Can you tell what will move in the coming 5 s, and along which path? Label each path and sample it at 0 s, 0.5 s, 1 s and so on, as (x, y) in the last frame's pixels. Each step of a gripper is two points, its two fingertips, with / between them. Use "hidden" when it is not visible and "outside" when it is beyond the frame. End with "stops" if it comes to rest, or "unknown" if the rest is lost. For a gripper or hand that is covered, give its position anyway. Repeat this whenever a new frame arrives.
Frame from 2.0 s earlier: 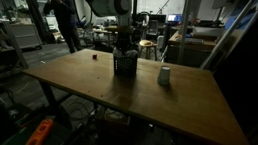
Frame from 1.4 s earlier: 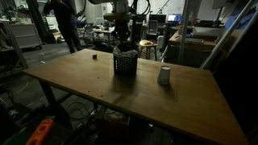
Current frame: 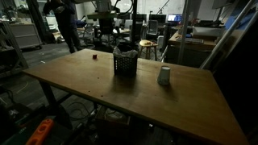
clear plastic bag: (125, 58) (125, 58) (125, 58) (125, 58) (124, 58) (125, 58) (130, 58) stops
gripper: (116, 45)/(103, 45) (113, 46)/(100, 48) (120, 49)/(107, 51) (117, 52)/(111, 53) (115, 52)/(114, 52) (117, 50)/(116, 50) (125, 48)/(124, 48) (128, 53)/(127, 53) (126, 59)/(125, 59) (127, 60)/(126, 60) (128, 57)/(122, 58)

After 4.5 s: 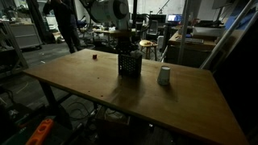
gripper: (127, 60)/(126, 60) (128, 58)/(122, 58) (131, 47)/(118, 49) (132, 41)/(120, 42) (137, 42)/(126, 43) (141, 47)/(130, 48) (141, 50)/(133, 51) (138, 51)/(137, 51) (142, 50)/(135, 51) stops

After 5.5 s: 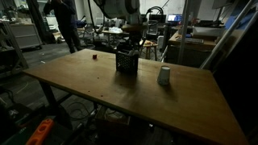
gripper: (140, 53)/(136, 54) (138, 54)/(137, 54) (137, 50)/(136, 50) (135, 48)/(134, 48) (130, 51)/(129, 51) (124, 56)/(123, 56) (122, 58)/(121, 58) (122, 62)/(121, 62) (125, 61)/(121, 61) (131, 53)/(120, 53) (136, 46)/(123, 46)

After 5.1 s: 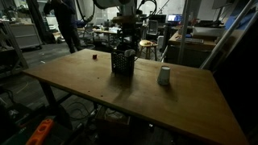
clear plastic bag: (126, 59) (126, 59) (126, 59) (126, 59) (126, 58) (126, 58) (126, 57) (126, 57) (124, 59) (121, 61) (121, 62)
gripper: (137, 46)/(124, 46) (139, 50)/(126, 50) (138, 52)/(129, 52) (135, 53)/(132, 53) (134, 53)/(133, 53) (134, 52)/(133, 52) (133, 48)/(132, 48) (127, 49)/(127, 49) (122, 54)/(121, 54) (119, 60)/(118, 60) (120, 63)/(119, 63)

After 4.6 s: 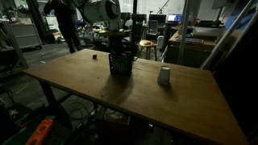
gripper: (119, 61)/(118, 61) (120, 63)/(119, 63) (121, 63)/(120, 63) (120, 55)/(120, 55) (119, 50)/(119, 50) (119, 55)/(118, 55) (121, 63)/(120, 63) (123, 67)/(121, 66) (127, 62)/(118, 62) (128, 52)/(116, 52) (127, 51)/(115, 51)

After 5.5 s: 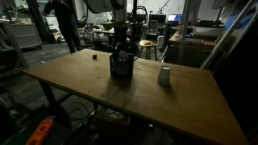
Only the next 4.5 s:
gripper: (128, 52)/(115, 52) (131, 52)/(120, 52) (132, 52)/(122, 52) (133, 52)/(122, 52) (133, 51)/(122, 51) (132, 53)/(121, 52) (126, 53)/(120, 53) (123, 53)/(122, 53) (124, 54)/(123, 54) (126, 54)/(125, 54)

